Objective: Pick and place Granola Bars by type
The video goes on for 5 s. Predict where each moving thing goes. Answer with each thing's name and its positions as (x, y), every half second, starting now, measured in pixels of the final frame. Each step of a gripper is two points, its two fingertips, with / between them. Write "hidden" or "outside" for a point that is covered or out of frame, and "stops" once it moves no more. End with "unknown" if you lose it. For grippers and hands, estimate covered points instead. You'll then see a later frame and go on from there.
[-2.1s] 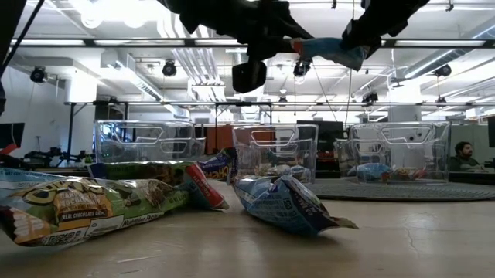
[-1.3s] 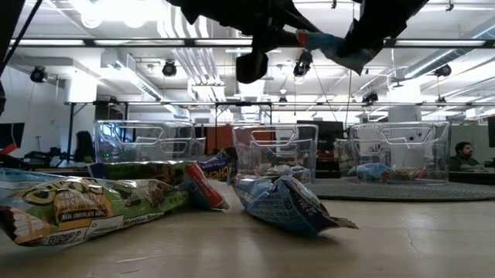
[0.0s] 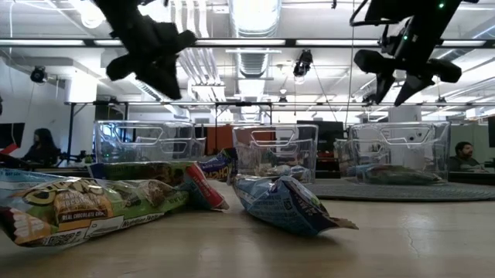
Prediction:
robot's left gripper: (177, 95)/(179, 95) (179, 96)/(180, 96) (170, 97)/(172, 95) (159, 86)/(160, 85) (149, 80)/(150, 78) (122, 101)/(123, 99) (126, 119)/(126, 117) (151, 124)/(152, 123) (205, 64)/(206, 62) (233, 48)/(235, 45) (216, 68)/(218, 67)
robot's right gripper: (378, 104)/(394, 106) (357, 78)/(364, 92) (374, 96)/(378, 107) (373, 94)/(375, 105) (393, 67)/(388, 85) (326, 37)/(329, 60) (293, 44)/(301, 68) (330, 36)/(330, 55) (363, 18)/(356, 36) (347, 22)/(348, 38) (329, 27)/(335, 40)

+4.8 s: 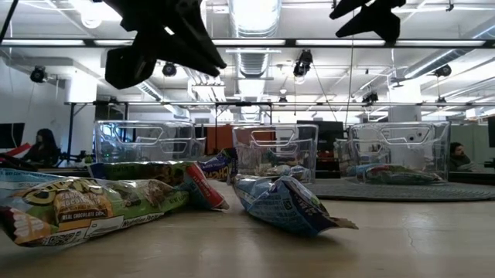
green and purple granola bar: (164, 171) (164, 171) (164, 171) (164, 171) (164, 171) (165, 171) (166, 171) (166, 168) (163, 126) (165, 74) (159, 102)
robot's left gripper: (220, 69)/(221, 67) (212, 84)/(214, 82) (198, 104)/(206, 97) (154, 118)/(153, 112) (155, 146)/(153, 145) (136, 165)/(133, 169) (140, 181)/(139, 187) (138, 196)/(138, 200) (147, 149)/(148, 149) (160, 59)/(161, 57) (164, 113)/(166, 113)
robot's right gripper: (331, 20)/(336, 36) (327, 32)/(332, 46) (326, 41)/(329, 53) (328, 47)/(331, 58) (330, 53)/(333, 63) stops

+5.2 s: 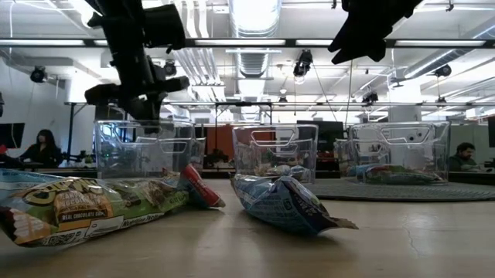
green and purple granola bar: (152, 127) (155, 174) stops
blue granola bar: (283, 204) (283, 204) (283, 204) (283, 204) (283, 204) (283, 204) (280, 150) (245, 96) (188, 91) (173, 150) (170, 170)
robot's left gripper: (154, 128)/(156, 128) (159, 118)/(169, 116) (214, 53)/(224, 41) (237, 73)/(252, 59) (260, 89)/(290, 77) (267, 190)/(308, 177) (280, 222)/(304, 214) (237, 64)/(239, 63) (171, 99)/(172, 99) (168, 153)/(170, 153) (177, 124)/(188, 121)
robot's right gripper: (329, 53)/(332, 63) (329, 53)/(332, 63) (329, 53)/(333, 63) (339, 63)/(339, 70) (352, 67)/(347, 74) (358, 70)/(352, 77) (358, 71)/(351, 76) (350, 66)/(343, 71) (343, 71)/(340, 76) (342, 76)/(343, 81) (340, 80)/(341, 87)

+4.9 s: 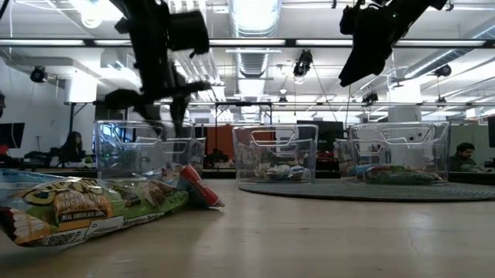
robot's left gripper: (166, 138)/(177, 136) (245, 53)/(256, 43) (256, 31)/(268, 16) (262, 44)/(273, 31) (235, 69)/(246, 60) (235, 70)/(245, 62) (235, 71)/(245, 62) (231, 75)/(241, 66) (219, 92)/(229, 85) (195, 77)/(205, 72) (246, 52)/(251, 42)
robot's right gripper: (340, 80)/(341, 86) (341, 80)/(341, 86) (364, 65)/(357, 77) (383, 71)/(375, 83) (486, 86)/(465, 105) outside outside outside outside outside (403, 120)/(401, 122)

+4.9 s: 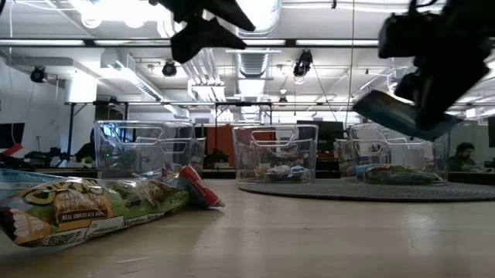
blue granola bar: (405, 117) (354, 90) (334, 86) (326, 80) (327, 82) (327, 84) (327, 86) (326, 87) (309, 109) (249, 114) (178, 111)
robot's left gripper: (245, 44)/(251, 31) (250, 55)/(252, 50) (260, 31)/(261, 26) (282, 32)/(284, 27) (294, 47)/(296, 43) (305, 59)/(307, 56) (303, 68)/(305, 68) (296, 79)/(297, 80) (286, 92)/(286, 93) (239, 76)/(239, 76) (170, 98)/(171, 98)
robot's right gripper: (422, 130)/(419, 131) (369, 104)/(368, 107) (345, 98)/(344, 101) (335, 90)/(335, 93) (335, 90)/(335, 93) (335, 90)/(335, 93) (335, 90)/(335, 93) (335, 90)/(335, 93) (344, 89)/(344, 97) (359, 100)/(364, 114) (359, 103)/(363, 117)

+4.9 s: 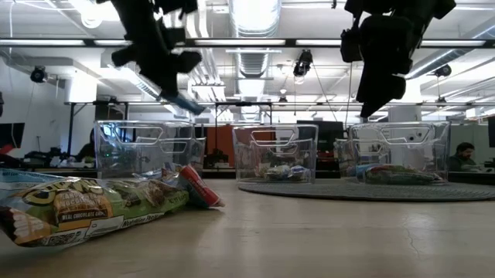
blue granola bar: (183, 102) (160, 145) (147, 173) stops
yellow granola bar: hidden hidden hidden hidden hidden hidden hidden hidden hidden (305, 88) (287, 128)
robot's left gripper: (175, 88)/(175, 88) (151, 124)/(154, 125) (169, 115)/(178, 114) (199, 65)/(206, 59) (201, 36)/(209, 23) (202, 16)/outside (202, 16)/outside (202, 16)/outside (201, 17)/(210, 1) (198, 22)/(208, 6) (199, 24)/(208, 9)
robot's right gripper: (358, 102)/(362, 117) (360, 104)/(364, 117) (389, 104)/(387, 121) outside/(453, 106) outside outside outside outside outside (417, 152)/(407, 152) (281, 98)/(284, 102)

